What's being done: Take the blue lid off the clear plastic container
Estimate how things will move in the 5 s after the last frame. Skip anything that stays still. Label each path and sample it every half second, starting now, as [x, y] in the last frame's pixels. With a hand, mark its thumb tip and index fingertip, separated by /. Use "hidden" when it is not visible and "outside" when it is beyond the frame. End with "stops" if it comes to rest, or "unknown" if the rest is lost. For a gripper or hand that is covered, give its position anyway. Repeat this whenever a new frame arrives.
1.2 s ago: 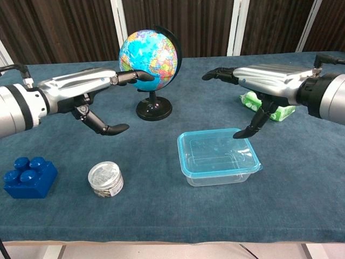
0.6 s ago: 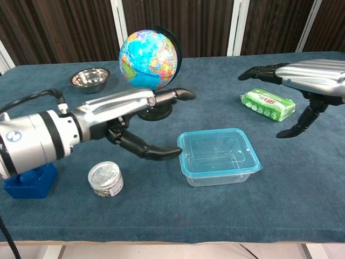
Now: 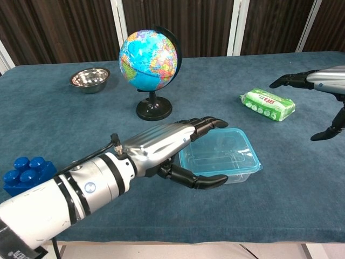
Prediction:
blue plastic lid: [218, 152] [218, 152] [218, 152] [222, 155] [222, 158] [219, 159] [217, 159] [217, 159] [217, 159] [215, 158] [210, 157]
clear plastic container: [218, 159] [218, 159] [218, 159] [221, 161] [220, 163] [218, 164] [216, 164] [216, 164] [216, 164] [214, 164] [210, 164]
left robot hand: [227, 178]/[228, 125] [219, 178]/[219, 122] [217, 185]/[224, 126] [218, 187]/[226, 139] [216, 190]/[224, 141] [213, 191]/[221, 142] [210, 191]/[221, 143] [210, 192]/[221, 144] [210, 192]/[221, 144] [208, 191]/[219, 144] [204, 192]/[217, 145]
right robot hand: [310, 139]/[270, 87] [315, 138]/[274, 86] [315, 135]/[275, 84] [301, 144]/[260, 91] [264, 168]/[231, 131] [251, 181]/[228, 158] [254, 184]/[236, 164] [252, 183]/[236, 164] [251, 180]/[236, 161] [248, 178]/[233, 158] [240, 166]/[227, 146]

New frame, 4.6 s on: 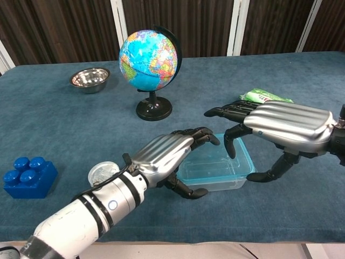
blue plastic lid: [214, 158] [209, 157] [205, 155] [202, 154] [202, 154] [201, 153] [199, 152] [198, 142] [199, 129] [239, 112] [276, 128]
clear plastic container: [213, 163] [210, 164] [204, 163] [203, 163] [203, 164] [201, 162] [201, 165] [199, 157] [195, 161] [196, 164] [196, 165]
left robot hand: [208, 191]/[219, 144] [204, 192]/[217, 145] [199, 190]/[213, 144] [197, 189]/[212, 143] [197, 190]/[212, 144] [195, 188]/[210, 143] [194, 190]/[211, 137] [194, 182]/[207, 119] [190, 151]/[191, 98] [157, 136]/[160, 87] [140, 141]/[148, 92]
right robot hand: [247, 177]/[233, 158] [239, 163]/[226, 143] [233, 162]/[223, 143] [227, 158]/[220, 141] [224, 159]/[221, 144] [223, 163]/[226, 151] [222, 160]/[227, 148] [222, 152]/[229, 141] [222, 144]/[234, 137] [260, 125]/[272, 119] [294, 144]/[270, 113]

